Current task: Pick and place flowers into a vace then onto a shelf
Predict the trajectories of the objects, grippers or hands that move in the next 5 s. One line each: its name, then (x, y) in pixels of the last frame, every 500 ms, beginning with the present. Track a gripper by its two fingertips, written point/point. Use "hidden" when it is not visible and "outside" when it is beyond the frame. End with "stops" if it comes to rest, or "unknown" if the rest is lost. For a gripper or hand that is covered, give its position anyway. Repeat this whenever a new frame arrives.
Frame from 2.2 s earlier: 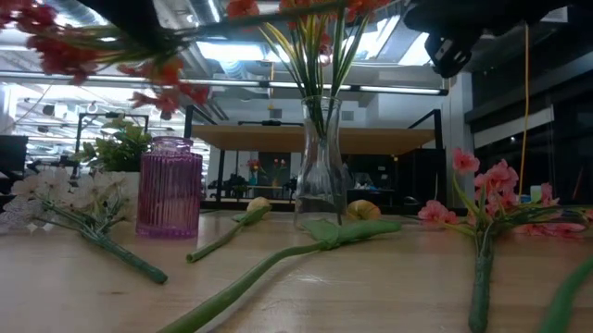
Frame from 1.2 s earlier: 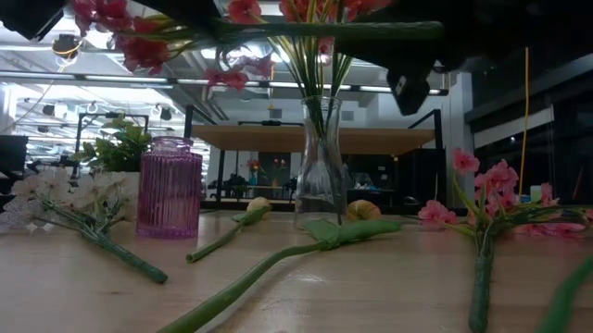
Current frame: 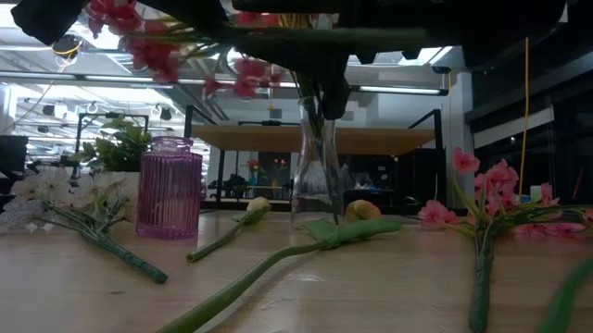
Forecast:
coral-pink flower bunch: (227, 43) (232, 43) (240, 47) (244, 45) (267, 42) (277, 28) hidden hidden hidden hidden hidden
robot's left gripper: (233, 36)/(231, 38) (236, 38)/(235, 39) (238, 28)/(231, 37) outside outside outside outside outside outside outside outside
robot's right gripper: (239, 6)/(242, 45) (240, 8)/(242, 47) (243, 40)/(243, 42) (239, 49)/(239, 49) (244, 35)/(244, 35) outside outside outside outside outside outside

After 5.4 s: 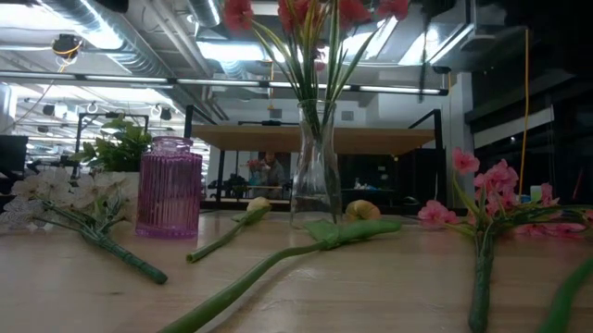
coral-pink flower bunch: (426, 14) (390, 12) (353, 10) (328, 10) (323, 11) (317, 13) (309, 15) (306, 21) (306, 30) (306, 42) (313, 54)
coral flower bunch with striped leaves: (315, 78) (310, 78) (305, 78) (303, 79) (304, 79) (306, 80) (307, 80) (307, 80) (305, 80) (306, 80) (312, 81)
robot's right gripper: outside outside outside outside outside outside (315, 1)/(315, 1) (308, 23)/(308, 23) (302, 51)/(302, 51) (300, 60)/(300, 60) (312, 74)/(312, 74)

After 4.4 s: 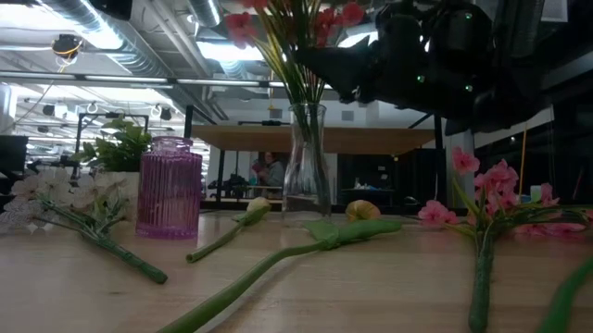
coral-pink flower bunch: (304, 39) (312, 54) (315, 57) (315, 57) (314, 56) (313, 56) (315, 58) (317, 64) (319, 67) stops
clear glass vase: (307, 166) (322, 167) stops
robot's right gripper: (300, 57)/(300, 58) (312, 75)/(312, 75) (314, 76)/(310, 81) (327, 74)/(321, 82) (316, 73)/(311, 82) (309, 62)/(306, 70) (311, 63)/(310, 65) (310, 73)/(310, 73) (313, 83)/(311, 87) (338, 70)/(330, 81) (357, 71)/(350, 82)

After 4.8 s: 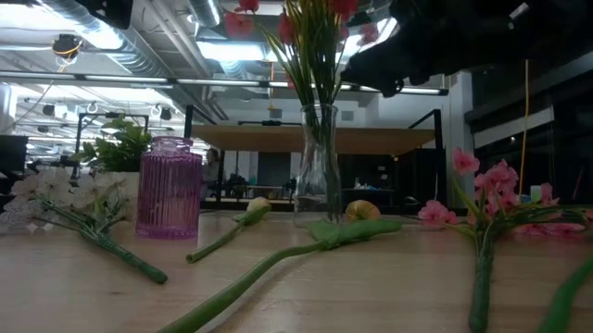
white flower bunch: (82, 218) (82, 218) (82, 218) (82, 218) (82, 218) (82, 218) (82, 218) (82, 218) (80, 220) (81, 219) (65, 218)
robot's left gripper: outside outside (126, 71)/(126, 71) (79, 106)/(79, 106) (91, 121)/(94, 119) (80, 132)/(106, 110) (40, 195)/(85, 175) (68, 210)/(118, 189) (73, 217)/(125, 201) (71, 221)/(123, 207) (49, 225)/(103, 214)
robot's right gripper: (351, 66)/(342, 79) (371, 86)/(367, 91) (405, 96)/(404, 97) (404, 115)/(404, 116) (405, 117)/(404, 118) (407, 123)/(406, 124) (410, 132)/(409, 133) (410, 132)/(409, 133) (411, 135)/(410, 135) (413, 143)/(412, 143) (415, 145)/(414, 146)

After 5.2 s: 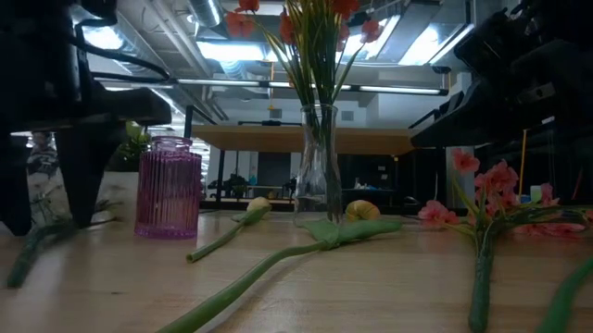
white flower bunch: (54, 217) (51, 213) (57, 195) (81, 138) (120, 39) (110, 21) (100, 3) hidden (335, 5) (361, 9) (348, 2)
robot's left gripper: (26, 236)/(83, 228) outside/(41, 241) outside (26, 154)/(27, 154) (128, 38)/(128, 38) outside outside outside outside outside outside
robot's right gripper: (415, 146)/(414, 146) (415, 146)/(414, 147) (416, 147)/(414, 148) (416, 146)/(414, 146) (406, 115)/(405, 116) (402, 37)/(401, 38) outside outside outside outside outside

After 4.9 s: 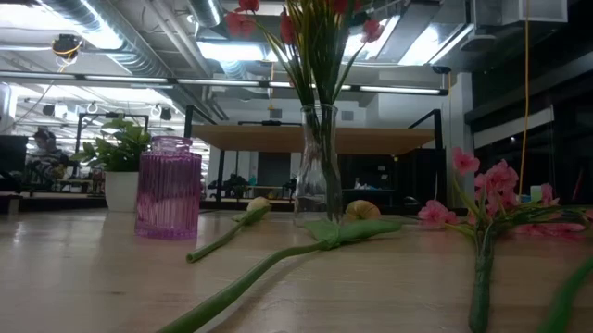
white flower bunch: (350, 2) (338, 3) (348, 4) (367, 6) (366, 9) (372, 6) (380, 4) (388, 6) (372, 11) (347, 17) (335, 23)
robot's right gripper: outside outside outside outside outside outside outside outside outside outside (345, 26)/(345, 27)

